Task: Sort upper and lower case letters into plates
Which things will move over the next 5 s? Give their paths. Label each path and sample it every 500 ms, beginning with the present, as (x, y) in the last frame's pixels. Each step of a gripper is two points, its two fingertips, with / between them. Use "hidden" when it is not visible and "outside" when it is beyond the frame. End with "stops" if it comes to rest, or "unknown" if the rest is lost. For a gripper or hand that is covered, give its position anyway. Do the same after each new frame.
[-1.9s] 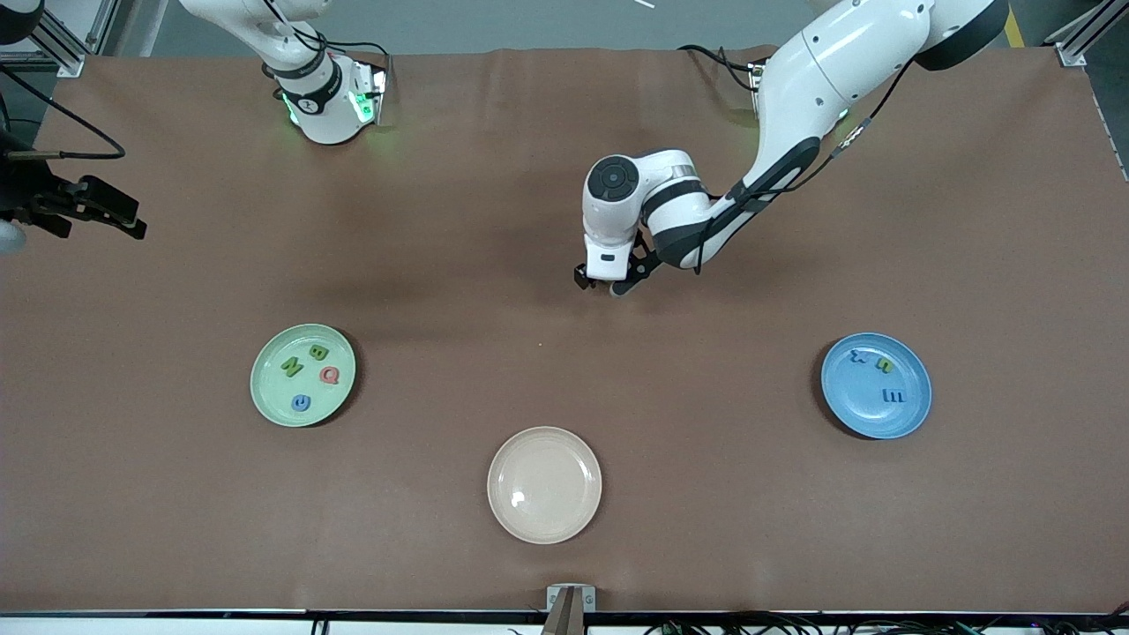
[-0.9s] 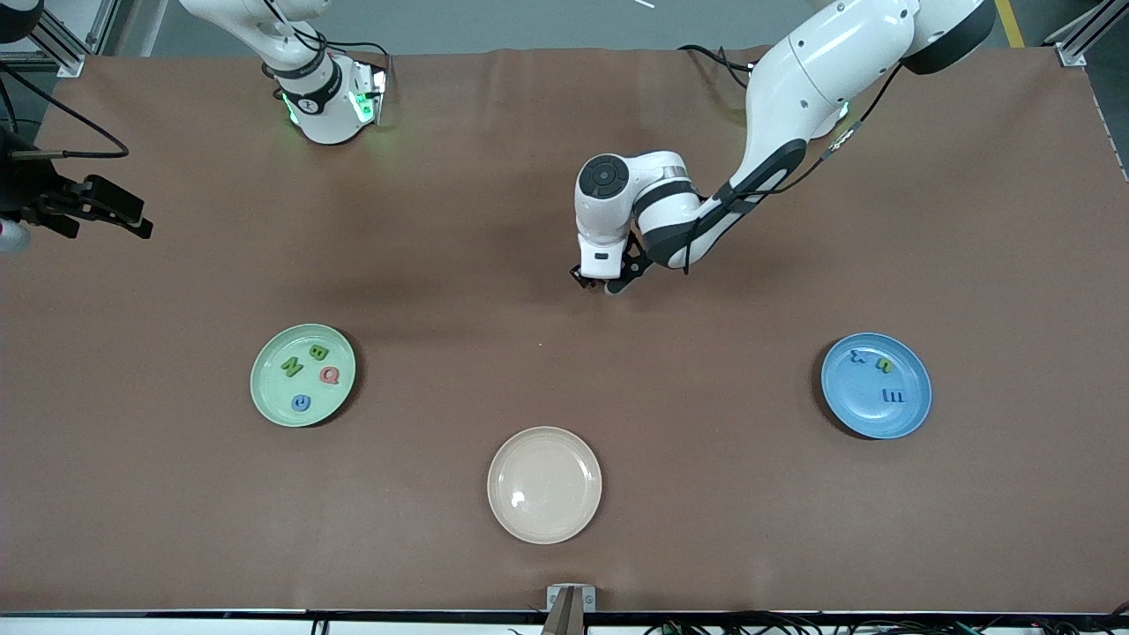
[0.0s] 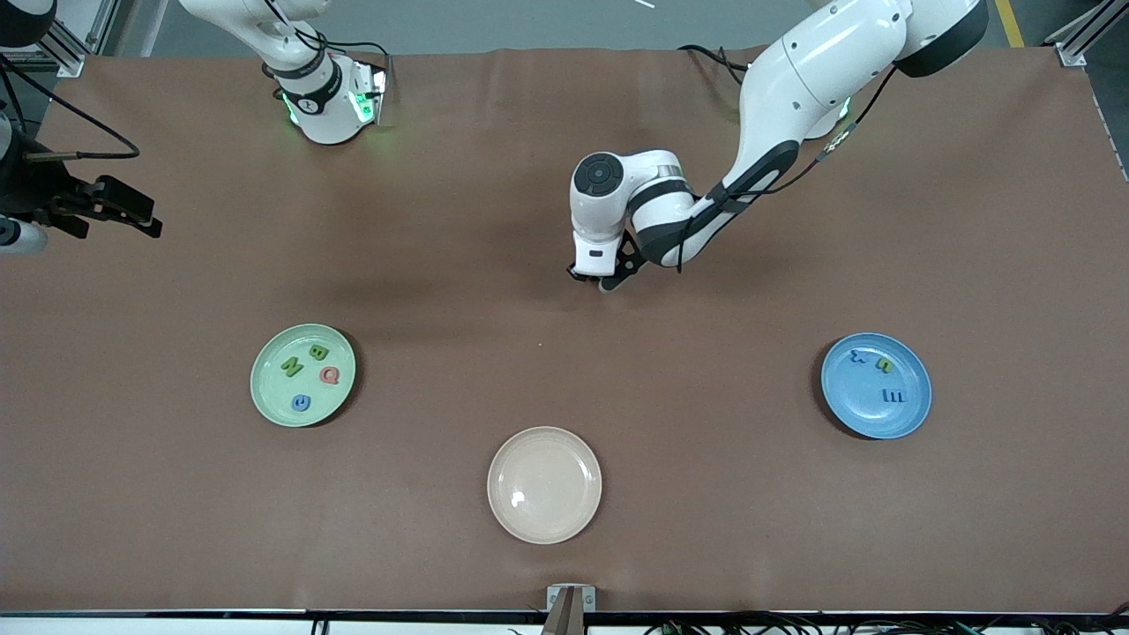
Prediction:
robot's left gripper: (591, 277)/(603, 266) (592, 276)/(602, 268) (606, 283)/(616, 275) (645, 300)/(658, 294) (748, 331)/(765, 331) (841, 357)/(858, 360) (874, 384)/(890, 388) (859, 396)/(874, 401) (862, 399)/(878, 404) (854, 393)/(905, 407) (885, 363)/(944, 374)
robot's right gripper: (90, 233)/(158, 231) (86, 232)/(153, 232) (86, 232)/(153, 232) (81, 230)/(148, 230) (77, 230)/(146, 230) (75, 230)/(144, 230) stops

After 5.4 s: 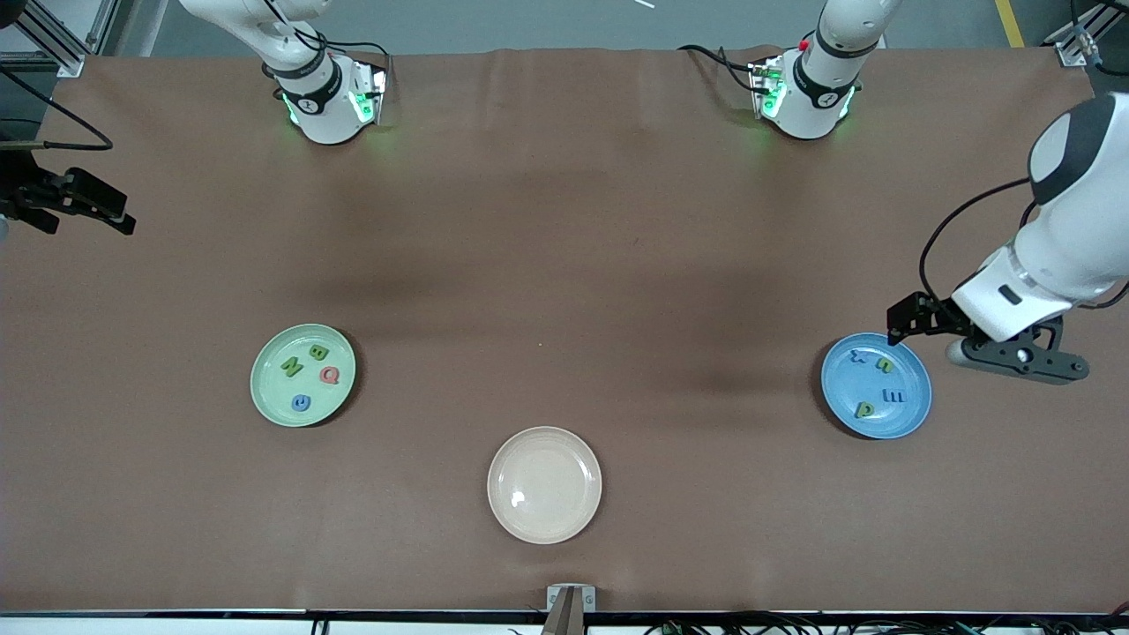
robot's left gripper: (892, 341)/(958, 354) (929, 297)/(1000, 309) (989, 258)/(1066, 265) (1000, 253)/(1077, 258) (1012, 266)/(1090, 271) (1019, 271)/(1100, 275) (1020, 273)/(1101, 277) (1026, 274)/(1107, 277) (1002, 286)/(1082, 289) (999, 284)/(1082, 287) (992, 280)/(1076, 284)

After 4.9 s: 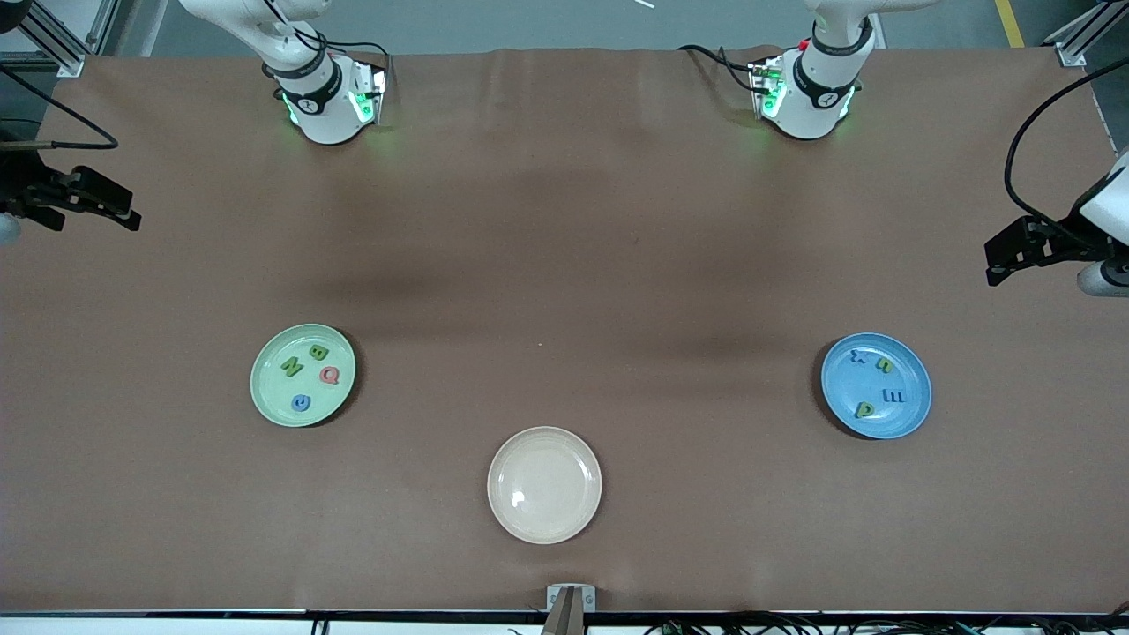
robot's left gripper: (992, 281)/(1076, 285) (999, 275)/(1076, 279) (1003, 276)/(1081, 279) (1007, 276)/(1087, 279) (998, 275)/(1082, 280) (1007, 270)/(1091, 273) (1000, 264)/(1083, 268) (995, 262)/(1078, 267) (991, 257)/(1073, 262) (981, 239)/(1061, 244) (975, 233)/(1054, 238)

